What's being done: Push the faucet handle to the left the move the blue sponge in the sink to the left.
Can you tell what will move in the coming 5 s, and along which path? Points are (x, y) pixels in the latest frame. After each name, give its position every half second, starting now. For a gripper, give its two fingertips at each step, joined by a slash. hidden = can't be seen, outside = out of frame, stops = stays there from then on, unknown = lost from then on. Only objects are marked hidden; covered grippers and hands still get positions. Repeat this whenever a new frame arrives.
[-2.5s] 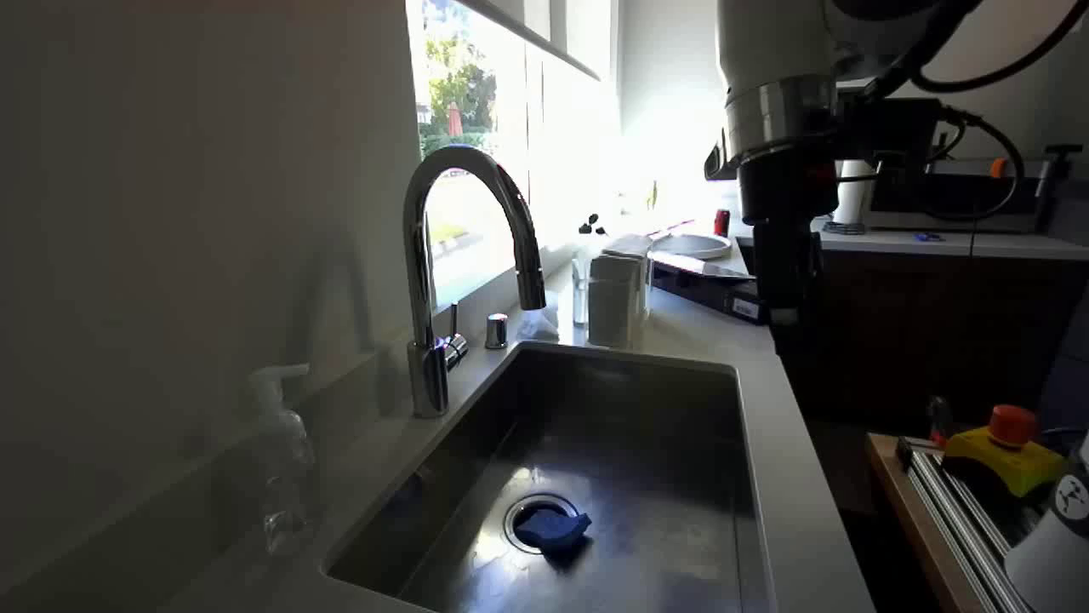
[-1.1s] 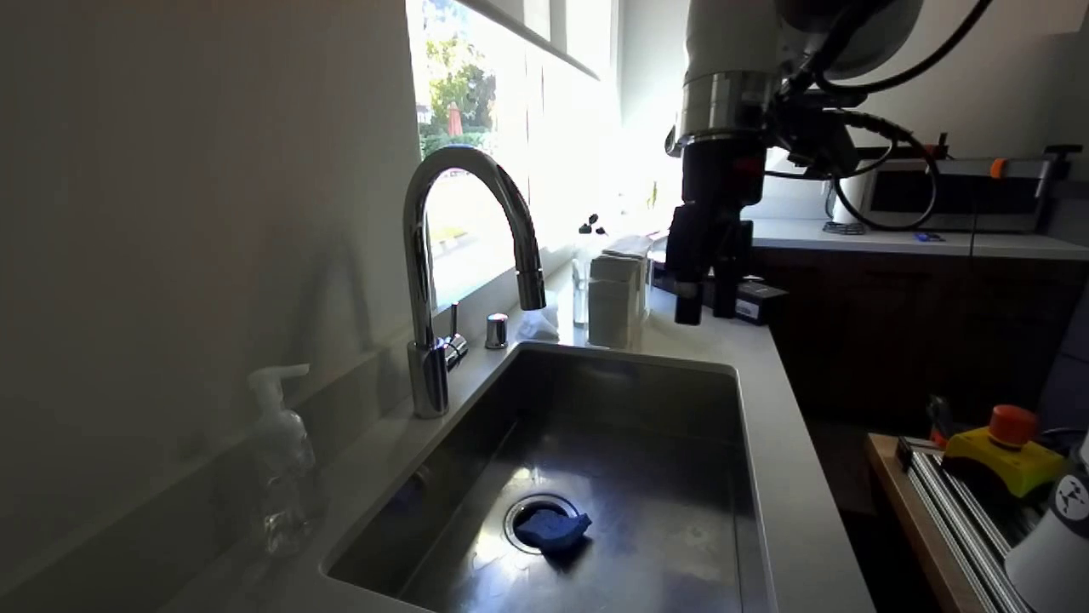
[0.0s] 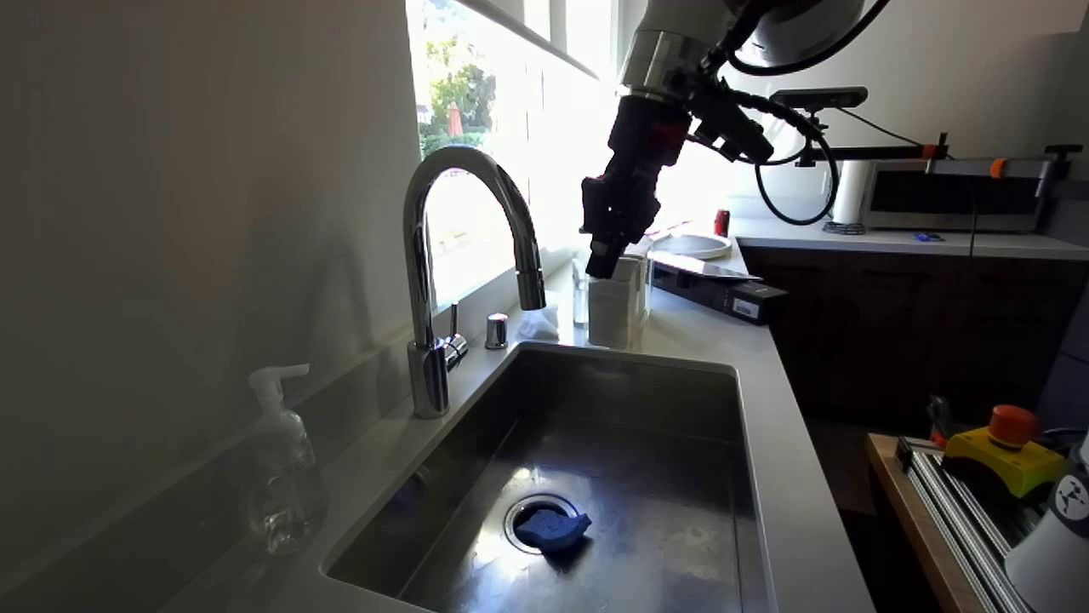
gripper: (601, 277)/(594, 277) (571, 269)/(570, 269) (553, 270)/(552, 269) (543, 270)/(542, 270) (532, 274)/(531, 274) (525, 277)/(525, 277) (518, 278)/(517, 278) (521, 271)/(521, 271) (550, 269)/(550, 269) (546, 277)/(546, 277) (529, 276)/(528, 276)

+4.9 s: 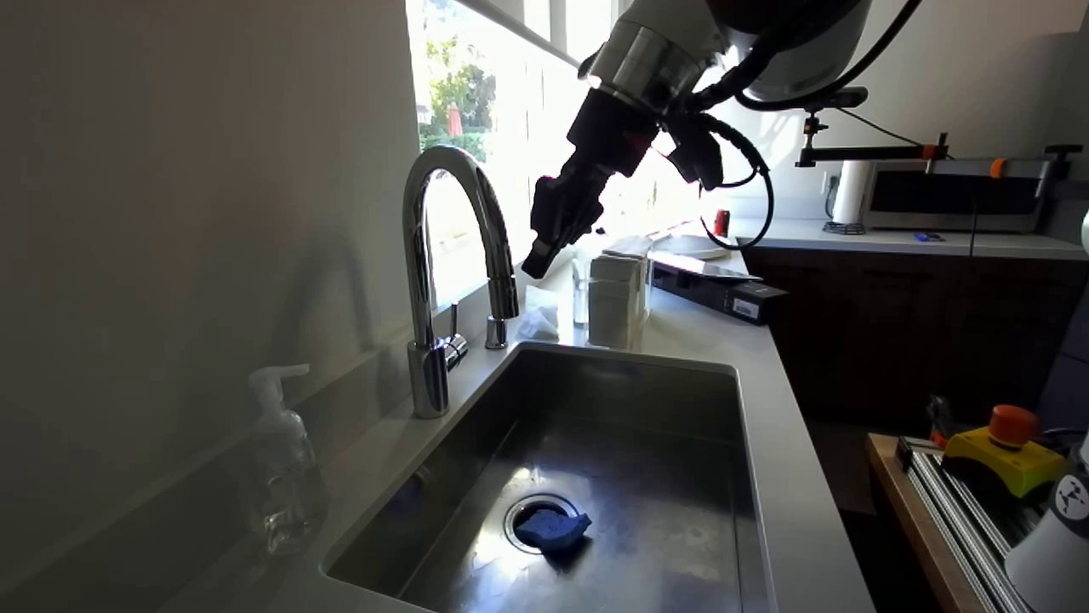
gripper: (531, 275)/(531, 276) (516, 278)/(516, 278) (503, 280)/(503, 280) (489, 282)/(489, 282) (520, 286)/(520, 286) (591, 307)/(591, 307) (619, 379)/(618, 380) (617, 387)/(617, 387) (611, 395)/(611, 395) (594, 450)/(593, 451) (590, 481)/(590, 482)

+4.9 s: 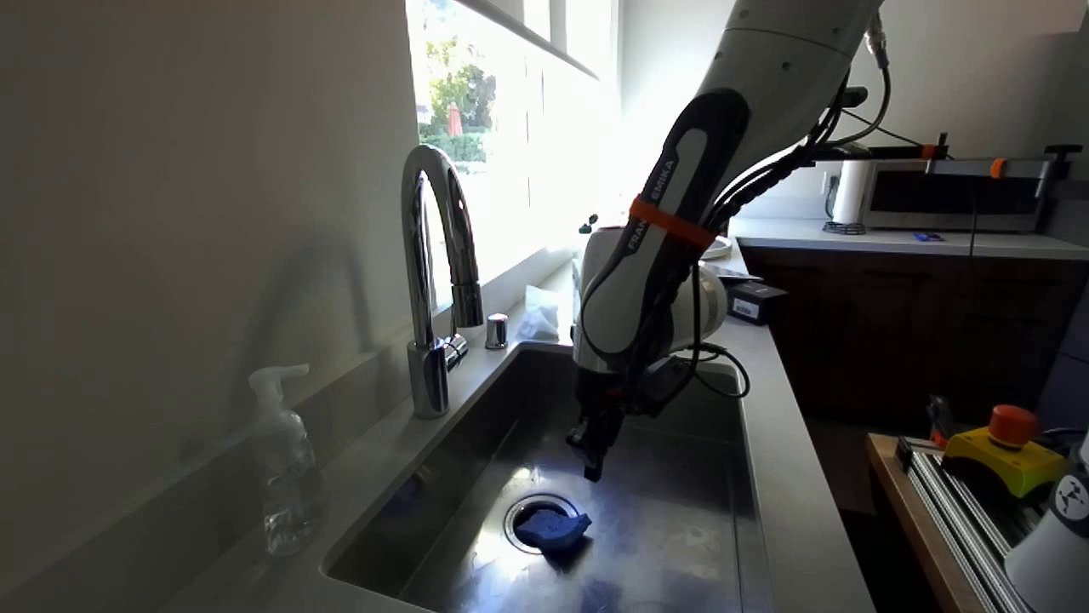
blue sponge: (553, 530) (553, 530) (553, 530) (553, 530) (553, 530) (553, 531) (553, 531) (552, 532) (550, 535) (540, 551) (532, 565)
gripper: (592, 477)/(592, 477) (584, 493)/(583, 493) (580, 510)/(579, 510) (568, 511)/(568, 511) (554, 509)/(554, 509) (554, 520)/(553, 520) (558, 529)/(557, 529) (558, 530)/(557, 530) (555, 534)/(554, 534) (545, 550)/(544, 550) (537, 565)/(536, 566)

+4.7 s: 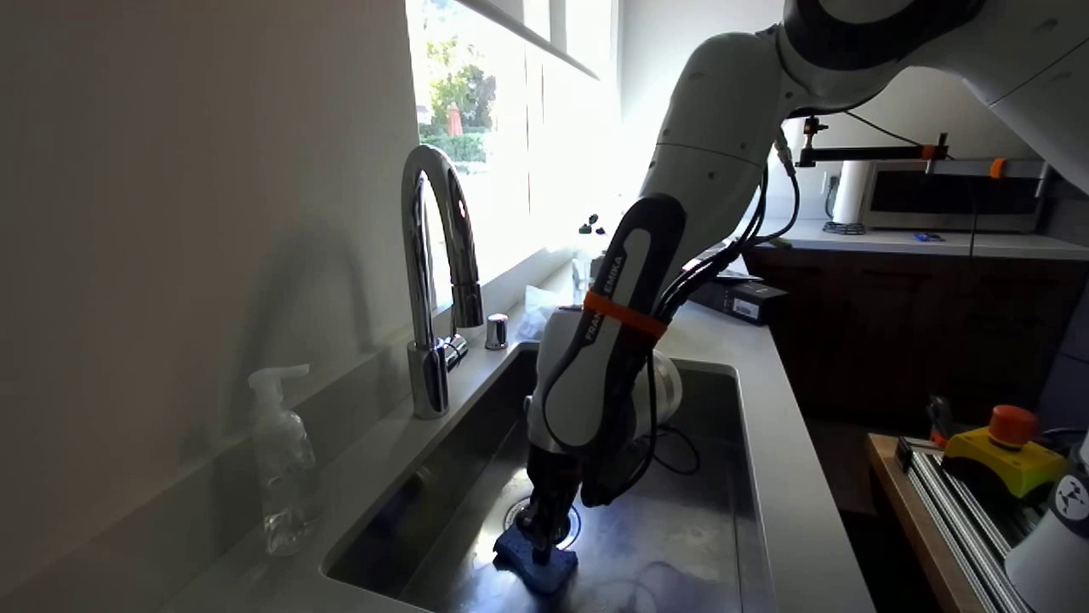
blue sponge: (536, 559) (529, 571) (521, 582) (511, 591) (502, 600) (489, 605) stops
gripper: (540, 557)/(540, 557) (534, 570)/(534, 571) (528, 588)/(528, 588) (523, 603)/(522, 603) (512, 609)/(512, 609) outside outside outside (497, 598)/(495, 599) (507, 564)/(487, 588) (529, 508)/(496, 544)

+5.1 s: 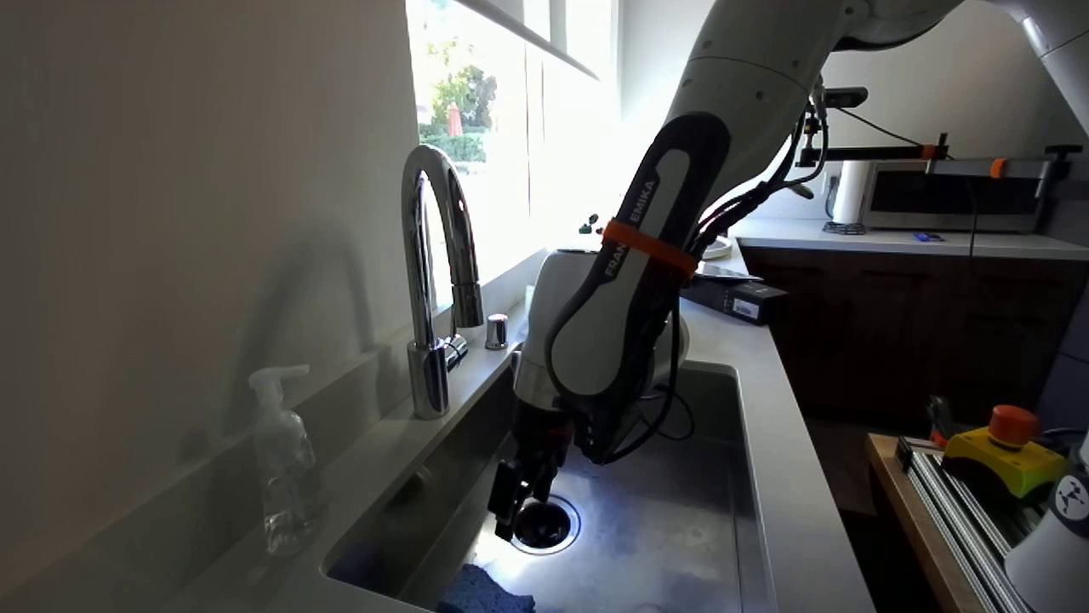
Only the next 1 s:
gripper: (537, 499)/(504, 535) (568, 466)/(540, 500) (592, 444)/(571, 478)

